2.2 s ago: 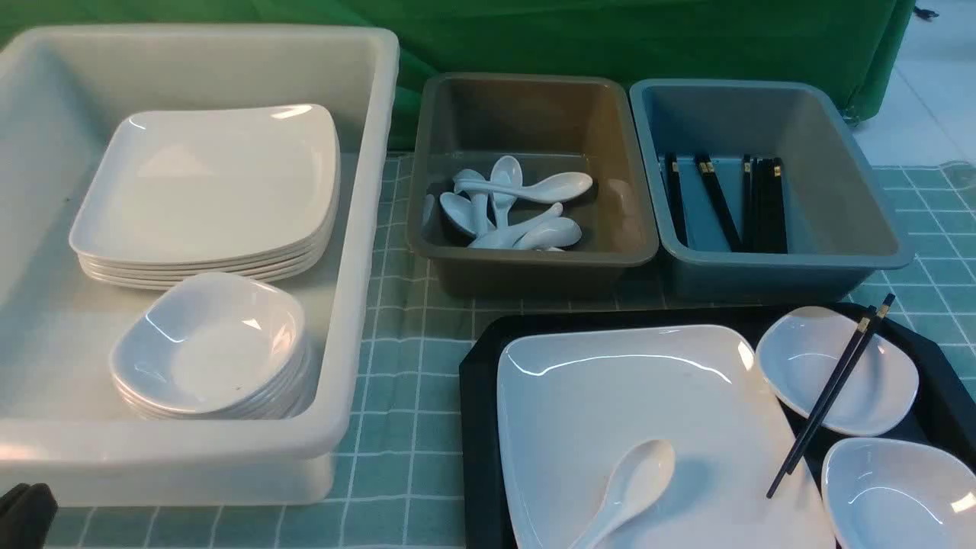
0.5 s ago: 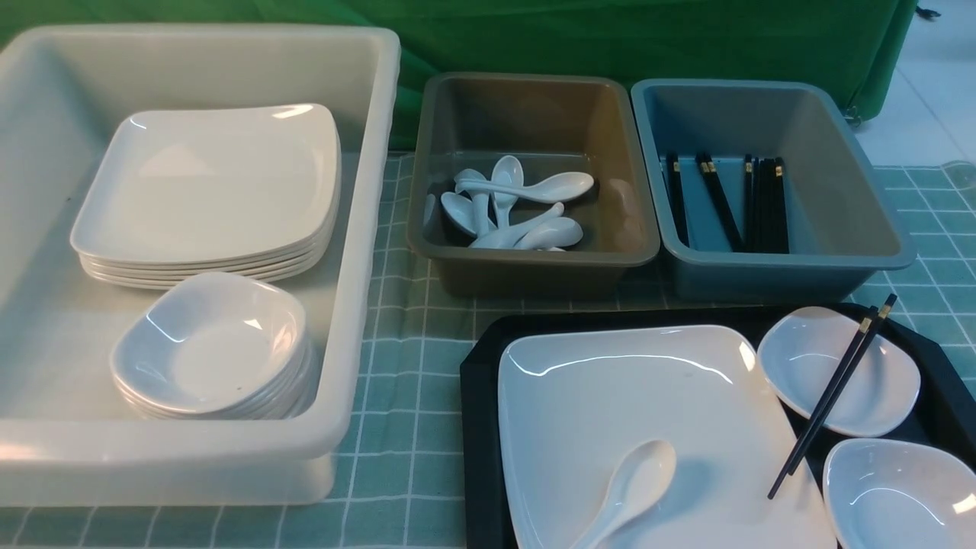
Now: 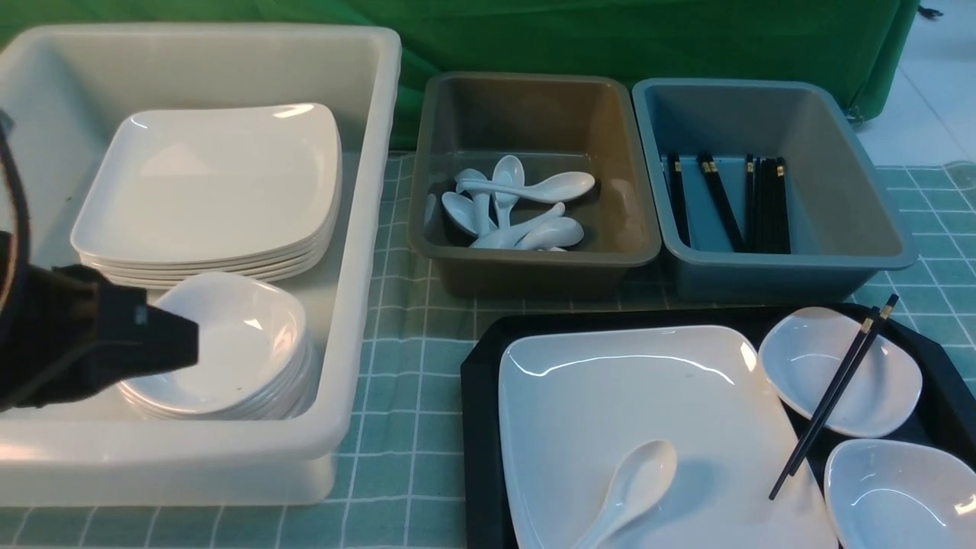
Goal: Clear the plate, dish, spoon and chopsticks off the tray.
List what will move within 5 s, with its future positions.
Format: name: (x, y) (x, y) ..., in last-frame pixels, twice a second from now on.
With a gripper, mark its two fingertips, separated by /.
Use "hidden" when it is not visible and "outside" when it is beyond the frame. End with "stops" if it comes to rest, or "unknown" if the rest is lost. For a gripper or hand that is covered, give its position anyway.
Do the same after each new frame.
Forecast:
black chopsticks: (831, 395) (831, 395) (831, 395) (844, 407) (840, 409) (820, 402) (831, 426) (871, 441) (898, 404) (833, 218) (761, 150)
robot's left gripper: (177, 346)/(178, 345) (326, 461)/(326, 461) (387, 462)/(387, 462) (386, 429)/(386, 429) (390, 421)/(391, 421) (396, 427)/(397, 427) (394, 451)/(395, 451) (395, 448)/(396, 448) (393, 443)/(395, 443) (395, 449)/(397, 449) (397, 473)/(398, 473)
robot's right gripper: outside (956, 351)/outside (836, 348)/(900, 370) (832, 349)/(869, 362) (832, 345)/(860, 356) (817, 347)/(840, 355) (819, 355)/(836, 361) (851, 370)/(869, 376) (881, 375)/(902, 382) (807, 138)/(823, 146) (773, 88)/(793, 101)

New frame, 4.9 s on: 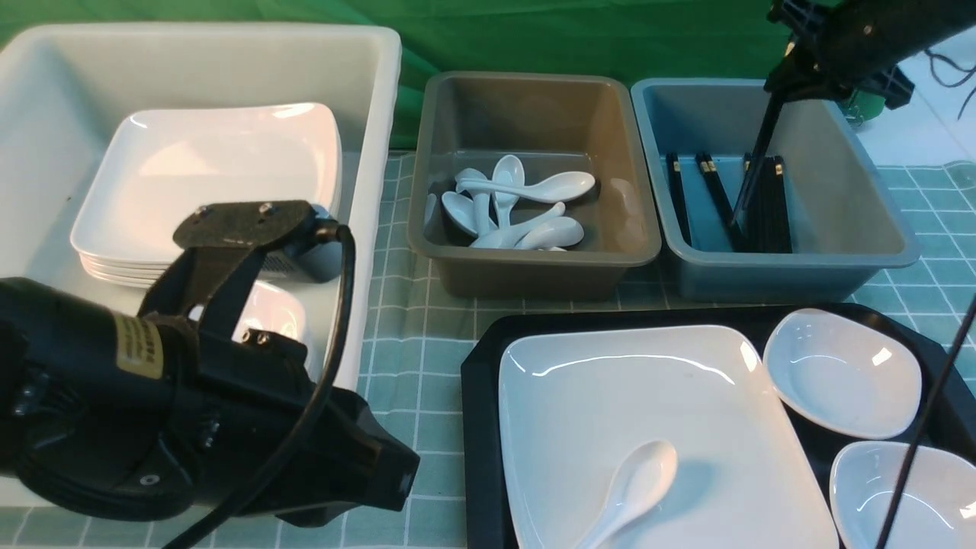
black chopsticks: (767, 137) (737, 201) stops
white spoon: (625, 497) (625, 497) (625, 497) (625, 497) (669, 342) (661, 231) (598, 219) (535, 207) (526, 206) stops
small white dish: (910, 508) (910, 508) (910, 508) (910, 508) (910, 508) (910, 508) (910, 508) (910, 508) (926, 503) (953, 494) (725, 297)
robot's left gripper: (397, 473)/(398, 473) (409, 446)/(410, 446) (549, 482)/(551, 484) (556, 525)/outside (597, 469)/(606, 479) (588, 102)/(599, 105) (492, 130)/(545, 142) (456, 115)/(457, 115) (271, 263)/(272, 263) (150, 225)/(151, 225) outside
robot's right gripper: (772, 84)/(784, 92) (786, 71)/(821, 85) outside outside outside outside outside outside outside/(917, 547) outside (722, 179)/(730, 174)

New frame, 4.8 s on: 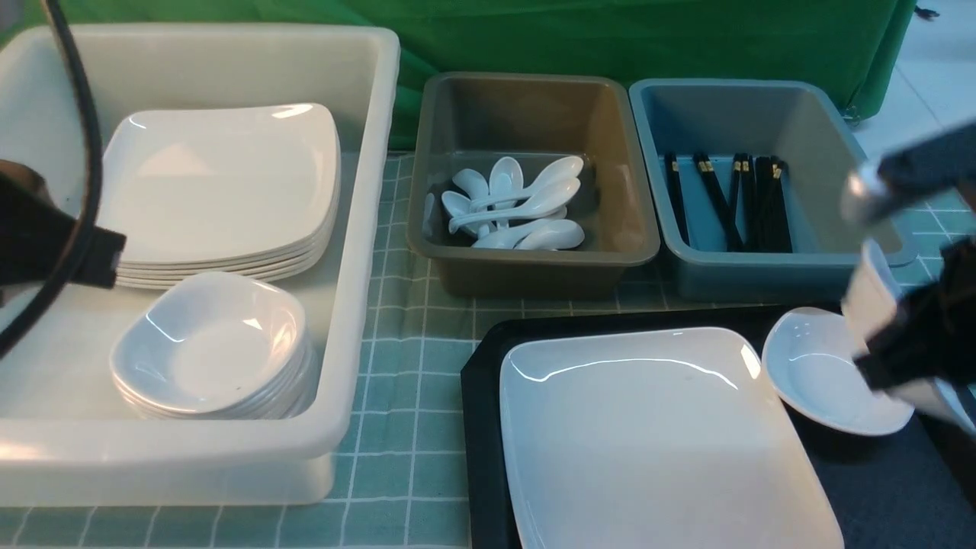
small white dish: (909, 335) (450, 240) (250, 238) (222, 299) (206, 335) stops
small white dish: (839, 371) (839, 371) (839, 371) (839, 371) (839, 371) (839, 371) (873, 379) (850, 259) (418, 171) (235, 224) (221, 277)
robot's left gripper: (52, 251)/(54, 252) outside outside outside outside (174, 287)/(176, 287) (173, 279)/(175, 279) (155, 272)/(157, 272) outside outside outside
robot's right gripper: (884, 348)/(892, 343) (370, 153)/(377, 146) (177, 327)/(182, 318) (173, 370)/(230, 292) (686, 175)/(691, 170) (842, 440)/(894, 395) (831, 438)/(854, 415) (865, 326)/(872, 322) (376, 175)/(382, 168) (175, 323)/(183, 311) (185, 343)/(231, 278)

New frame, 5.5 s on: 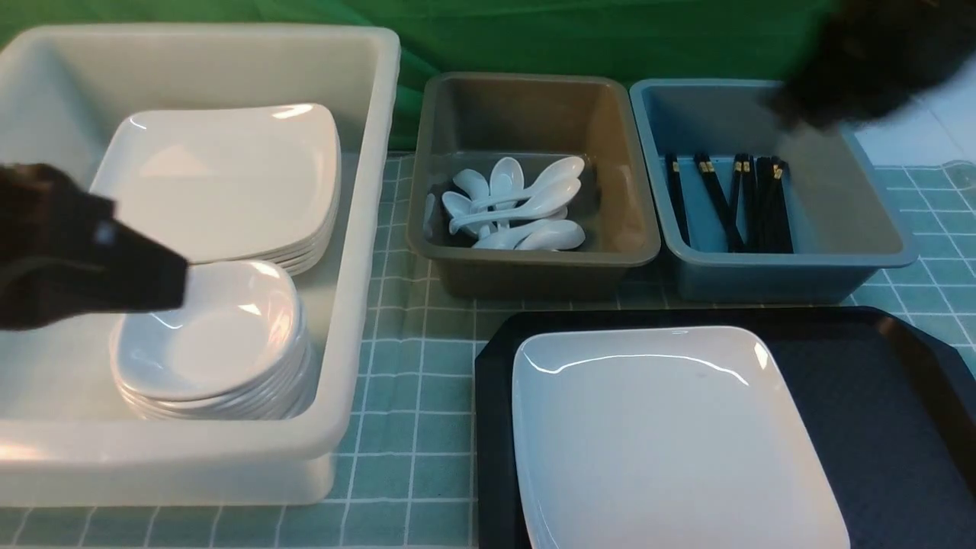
white square plate: (671, 451) (671, 451) (671, 451) (662, 436) (711, 411) (761, 385) (767, 357) (718, 281) (502, 146) (294, 52) (239, 40)
robot's left gripper: (179, 286)/(180, 286) (343, 343)/(344, 344) (337, 342)/(339, 343) (242, 285)/(244, 286) (198, 249)/(200, 249) (420, 304)/(422, 304) (476, 316)/(477, 316) (343, 221)/(344, 221) (136, 130)/(137, 129) outside outside
robot's right gripper: (883, 172)/(886, 171) (839, 516)/(914, 522) (790, 532)/(842, 539) (804, 495)/(826, 498) (832, 408)/(839, 409) (899, 351)/(906, 351) (965, 380)/(972, 381) (922, 297)/(927, 298) (715, 108)/(719, 110) (439, 21)/(444, 24) (375, 91)/(380, 93)

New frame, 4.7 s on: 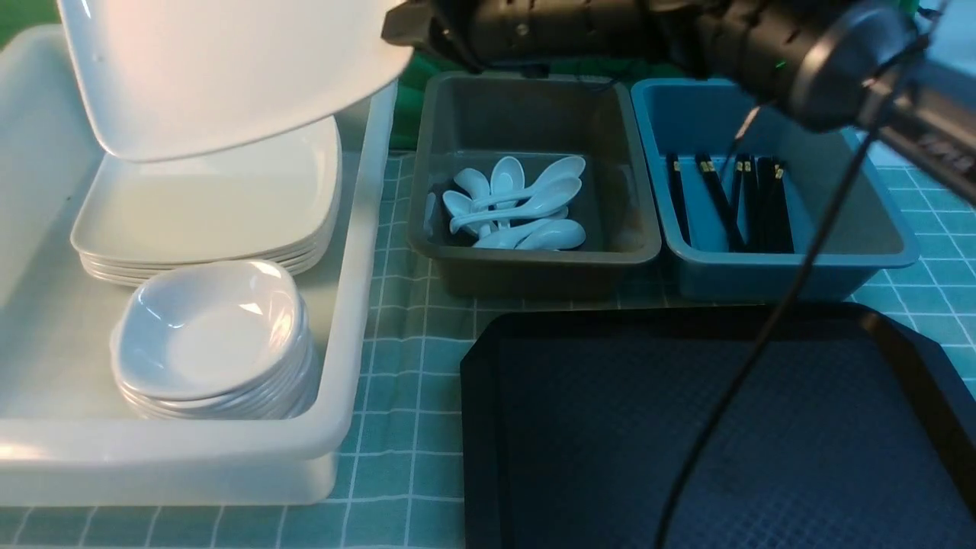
white square plate: (236, 23) (240, 52) (243, 81) (247, 110) (278, 134) (262, 171) (243, 174) (224, 176) (209, 178) stops
robot's left gripper: outside outside outside outside outside outside outside (22, 139)/(24, 139) (124, 145)/(127, 145) (36, 185)/(38, 185) outside
robot's right gripper: (388, 30)/(393, 33) (373, 110)/(378, 112) (378, 104)/(383, 106) (372, 119)/(377, 121) (371, 115)/(383, 125) (369, 112)/(385, 126) (345, 83)/(363, 102) (568, 42)/(570, 41) outside outside outside

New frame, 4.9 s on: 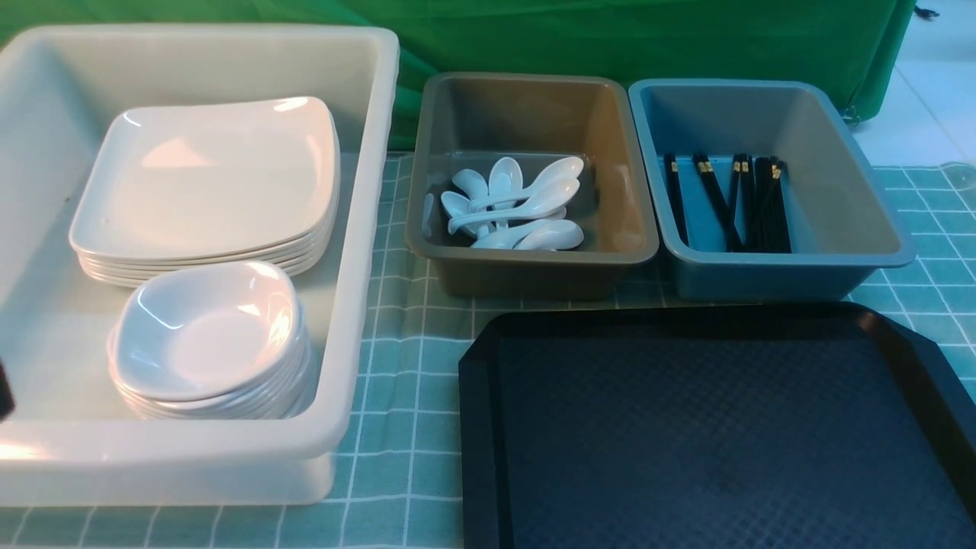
robot's left gripper: outside outside outside outside/(2, 483) (23, 499)/(26, 498) stops

